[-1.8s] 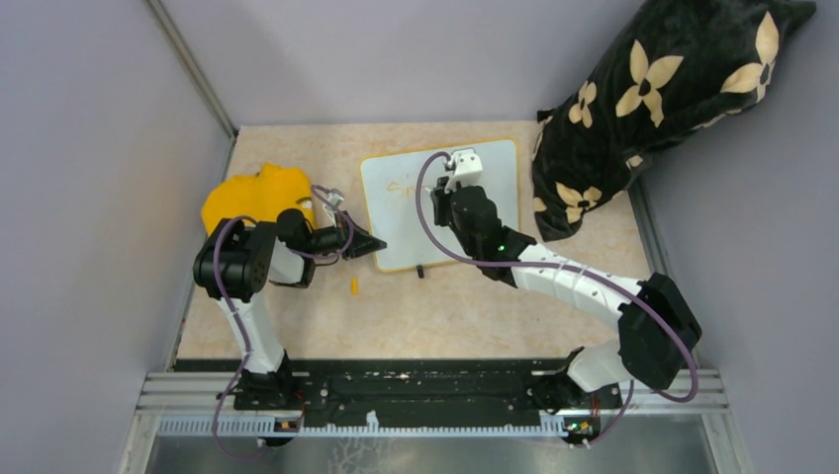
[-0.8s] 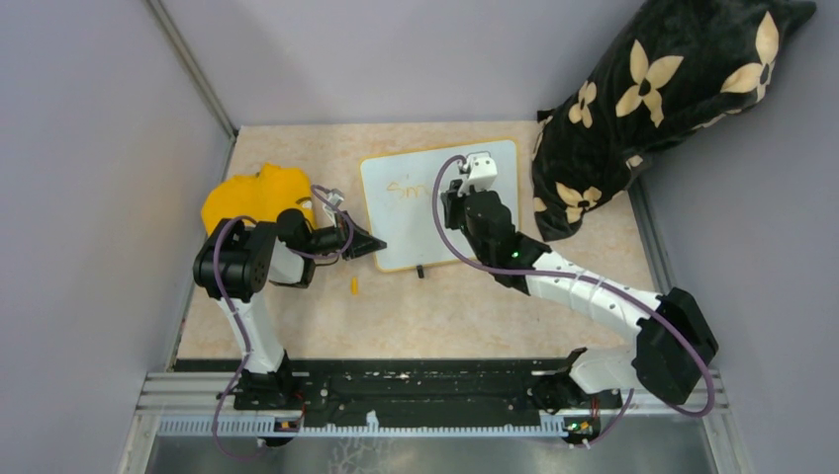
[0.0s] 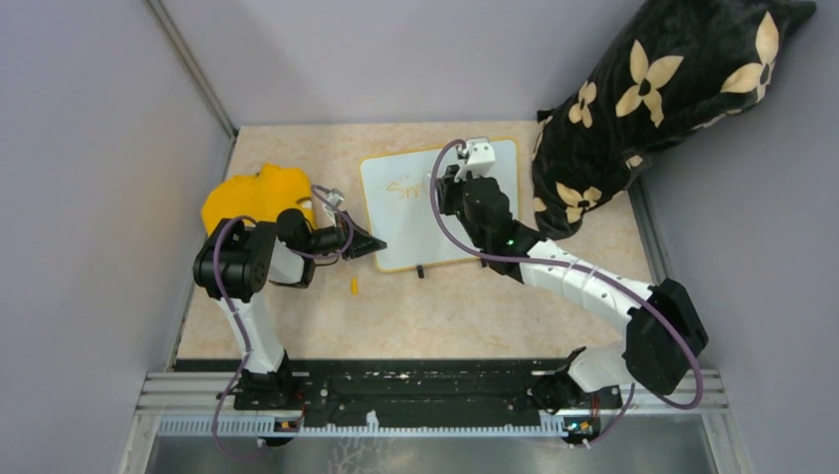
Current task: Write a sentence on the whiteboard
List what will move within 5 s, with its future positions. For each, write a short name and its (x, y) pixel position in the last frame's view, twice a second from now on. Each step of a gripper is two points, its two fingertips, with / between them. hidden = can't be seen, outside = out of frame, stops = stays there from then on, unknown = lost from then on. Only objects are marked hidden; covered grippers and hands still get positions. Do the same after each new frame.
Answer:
robot's right gripper: (438, 179)/(441, 179) (438, 178)/(442, 177) (439, 177)/(442, 177) (443, 183)/(446, 183) (441, 187)/(444, 187) (439, 190)/(443, 189) (442, 195)/(445, 195) (445, 198)/(448, 198) (445, 181)/(448, 180) stops

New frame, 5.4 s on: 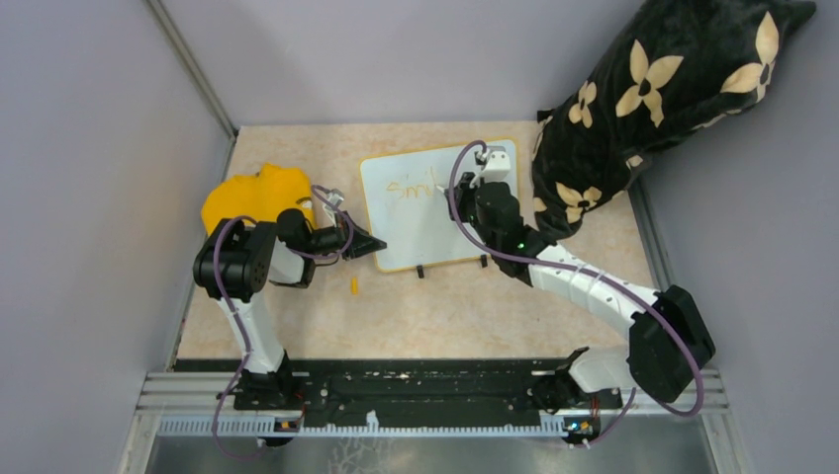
white marker pen: (446, 192) (447, 193) (449, 194) (451, 194) (455, 192) (456, 190) (453, 188) (450, 190) (455, 198) (464, 194) (469, 191)
robot's right gripper: (449, 190)/(452, 190) (454, 199)/(457, 198) (454, 191)/(457, 191) (455, 191)/(458, 191) (459, 188)/(462, 189) (459, 188)/(462, 188) (457, 185)/(460, 185) (454, 187)/(457, 187) (458, 195)/(461, 195) (469, 193)/(472, 193) (476, 182)/(479, 181)

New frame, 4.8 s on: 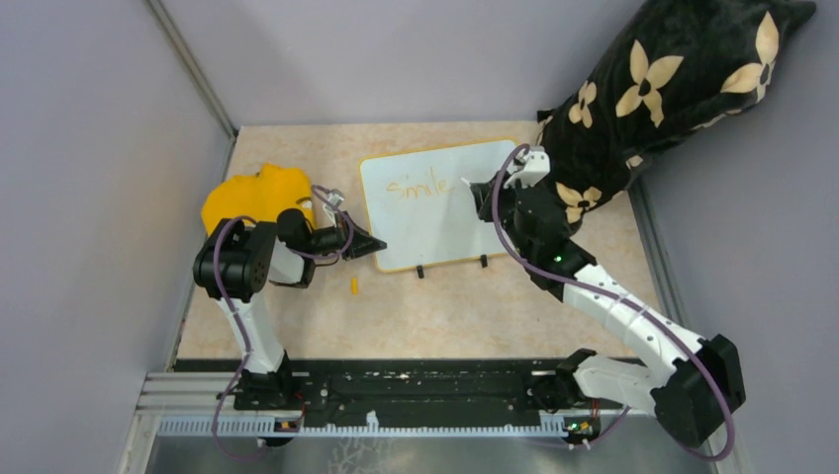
white marker pen: (471, 187) (465, 198) (466, 205) (473, 204) (472, 203) (472, 201) (473, 200) (479, 193) (483, 187) stops
robot's right gripper: (475, 184)/(479, 184) (454, 200)/(457, 199) (469, 204)/(472, 203) (477, 200)/(480, 200) (472, 202)/(475, 202) (473, 198)/(476, 198) (472, 195)/(476, 195) (479, 193)/(482, 193) (488, 184)/(491, 184) stops

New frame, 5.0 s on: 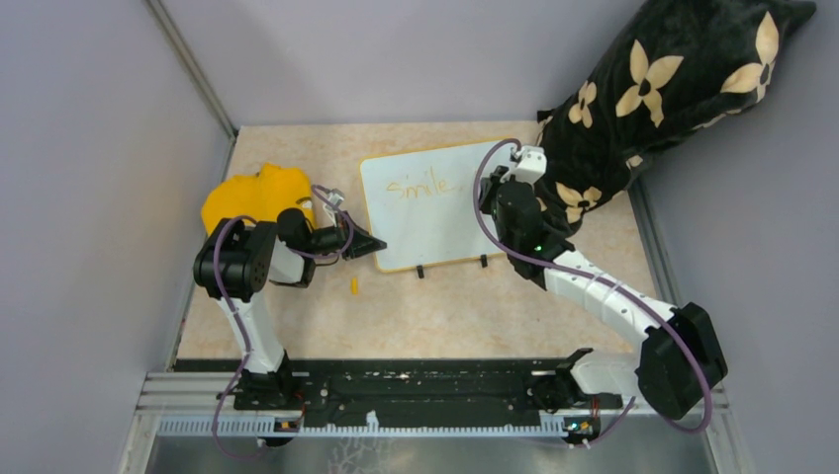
white marker pen: (481, 181) (478, 181) (481, 185) (482, 189) (482, 194) (482, 196) (486, 187) (490, 178) (492, 176) (493, 186) (493, 196)
robot's right gripper: (485, 179)/(489, 179) (480, 180)/(483, 180) (481, 184)/(484, 184) (486, 188)/(490, 189) (486, 193)/(489, 194) (484, 197)/(488, 197) (498, 184)/(501, 184) (493, 174)/(496, 174) (494, 174)/(497, 175) (495, 189)/(498, 189) (497, 193)/(500, 194)

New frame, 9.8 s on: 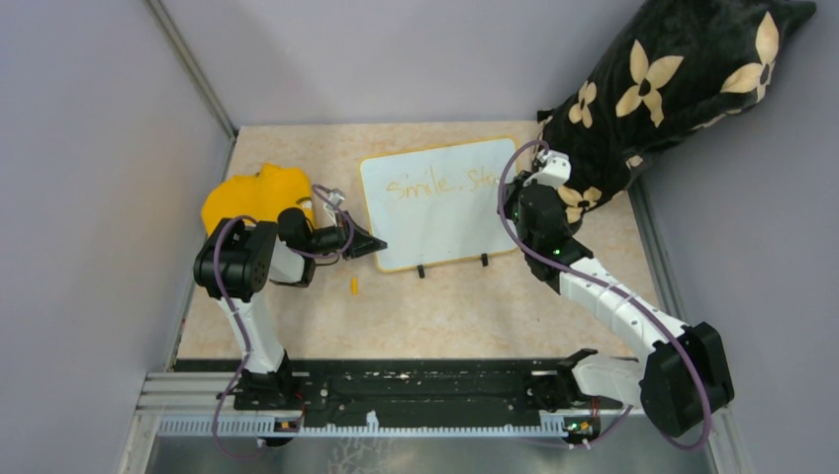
robot's right gripper: (505, 185)/(508, 186) (505, 184)/(508, 185) (507, 191)/(510, 191) (509, 184)/(513, 185) (506, 182)/(509, 182) (508, 182)/(511, 183) (511, 190)/(514, 190) (519, 180)/(522, 181) (517, 172)/(521, 173) (514, 177)/(517, 178) (512, 192)/(515, 193)

